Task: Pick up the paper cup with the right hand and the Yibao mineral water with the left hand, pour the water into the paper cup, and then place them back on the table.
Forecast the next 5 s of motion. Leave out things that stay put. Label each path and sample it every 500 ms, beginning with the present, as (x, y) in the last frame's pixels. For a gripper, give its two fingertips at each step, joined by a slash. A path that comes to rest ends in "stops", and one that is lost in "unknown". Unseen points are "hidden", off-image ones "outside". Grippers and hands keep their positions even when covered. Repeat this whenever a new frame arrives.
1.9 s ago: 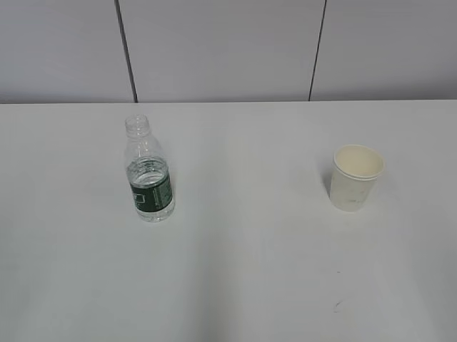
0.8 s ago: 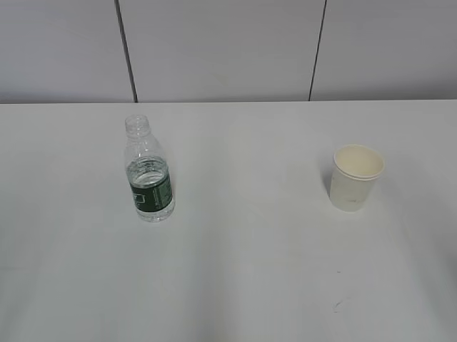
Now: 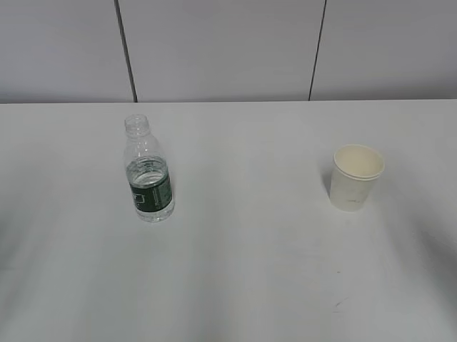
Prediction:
robot's left gripper: outside outside outside (36, 180)/(54, 185) (84, 174)/(100, 179) (86, 187)/(101, 193) (95, 211)/(110, 218) stops
robot's right gripper: outside (452, 163)/outside (452, 161)/outside (452, 161)/outside (451, 156)/outside (436, 160)/outside (415, 170)/(446, 166) (389, 203)/(417, 197) (386, 202)/(422, 195) (371, 208)/(416, 201) (349, 205)/(390, 199)

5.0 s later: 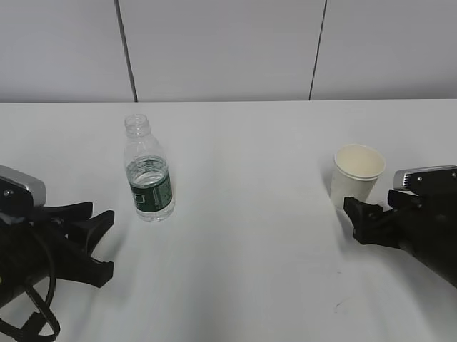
white paper cup: (356, 177) (356, 176) (355, 174) (354, 172) (353, 172) (349, 173) (343, 175) (341, 176) (337, 177) (323, 184) (308, 191)
robot's left gripper: (93, 212)/(108, 219) (88, 211)/(104, 216) (88, 211)/(104, 216) (88, 211)/(104, 217) (89, 217)/(105, 223) (86, 206)/(121, 220) (115, 186)/(148, 199) (142, 184)/(173, 196) (147, 168)/(176, 178) (155, 170)/(174, 178) (164, 173)/(182, 183)
robot's right gripper: (349, 205)/(390, 199) (337, 200)/(374, 196) (331, 191)/(367, 188) (328, 187)/(363, 184) (331, 187)/(359, 185) (326, 189)/(353, 186) (322, 191)/(348, 187) (319, 192)/(345, 187) (318, 192)/(344, 187) (304, 200)/(328, 191) (285, 214)/(305, 200)

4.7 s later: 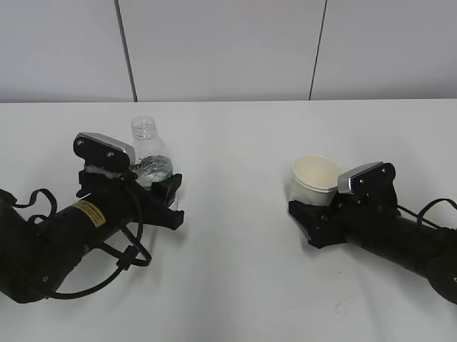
clear water bottle with green label: (153, 174) (156, 173) (159, 172) (156, 166) (153, 160) (150, 153) (146, 146) (141, 145) (133, 142) (130, 136) (123, 131)
white paper cup: (314, 190) (302, 193) (291, 196) (272, 188) (254, 181) (236, 173) (232, 175) (226, 177) (216, 175) stops
robot's left gripper: (158, 172)/(177, 180) (167, 170)/(185, 181) (164, 172)/(180, 187) (159, 173)/(173, 190) (156, 165)/(168, 183) (152, 151)/(163, 171) (150, 143)/(159, 164) (142, 148)/(150, 169) (133, 140)/(139, 162) (135, 132)/(139, 155) (129, 130)/(131, 154)
robot's right gripper: (295, 208)/(317, 197) (278, 217)/(297, 202) (270, 222)/(286, 205) (256, 214)/(269, 198) (226, 214)/(238, 195) (223, 201)/(235, 183) (223, 203)/(234, 185) (209, 207)/(220, 187) stops

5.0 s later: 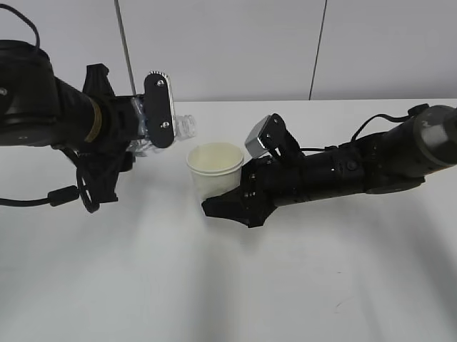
clear water bottle with green label: (123, 131) (121, 130) (119, 129) (115, 128) (113, 126) (114, 123) (116, 121) stops
white paper cup: (216, 177) (216, 178) (216, 179) (205, 185) stops
robot's left gripper: (129, 130)/(131, 154) (126, 129)/(127, 152) (125, 127)/(126, 150) (120, 126)/(121, 149) (117, 122)/(116, 145) (121, 118)/(118, 141) (118, 114)/(115, 138) (117, 114)/(114, 137) (118, 110)/(113, 133) (117, 109)/(113, 132) (117, 106)/(112, 130)
robot's right gripper: (209, 207)/(220, 187) (209, 207)/(220, 187) (210, 207)/(221, 187) (197, 215)/(208, 193) stops

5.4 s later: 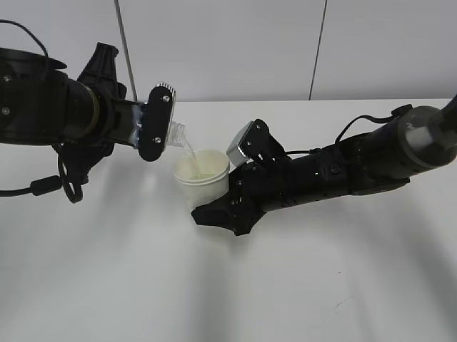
clear water bottle with green label: (114, 118) (115, 118) (122, 128) (131, 131) (125, 128) (117, 109) (111, 83) (112, 98) (119, 119) stops
white paper cup: (204, 185) (204, 185) (204, 184) (206, 180) (207, 176) (207, 175) (208, 175) (208, 175) (208, 173) (217, 152) (273, 117)
robot's left gripper: (117, 106)/(112, 129) (117, 108)/(112, 131) (122, 121)/(123, 145) (133, 129)/(145, 149) (126, 128)/(142, 143) (116, 116)/(135, 126) (114, 82)/(132, 88) (122, 99)/(137, 105) (129, 120)/(142, 126) stops
robot's right gripper: (198, 215)/(210, 193) (198, 215)/(210, 193) (199, 215)/(210, 193) (198, 209)/(211, 189) (199, 204)/(213, 185) (199, 203)/(214, 185) (199, 203)/(214, 185) (199, 203)/(214, 185) (199, 202)/(214, 184) (206, 174)/(224, 159) (258, 139)/(277, 130)

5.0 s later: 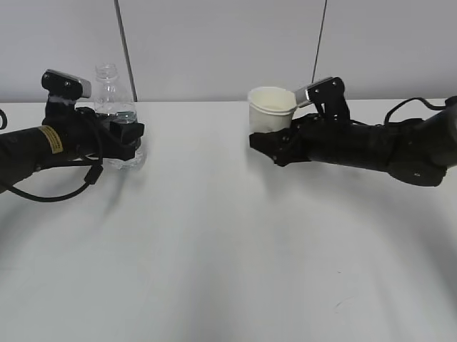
clear water bottle with green label: (119, 121) (119, 118) (119, 117) (123, 129) stops
white paper cup: (271, 118) (297, 105) (320, 113) (320, 129) (320, 136) (319, 142) stops
robot's left gripper: (127, 121)/(140, 127) (127, 117)/(141, 124) (128, 117)/(141, 123) (132, 128)/(145, 135) stops
robot's right gripper: (253, 142)/(272, 132) (281, 124)/(302, 116) (300, 130)/(323, 125) (301, 146)/(325, 142) (302, 152)/(326, 148) (302, 158)/(325, 154) (303, 158)/(326, 154) (303, 158)/(326, 154) (303, 158)/(326, 154) stops

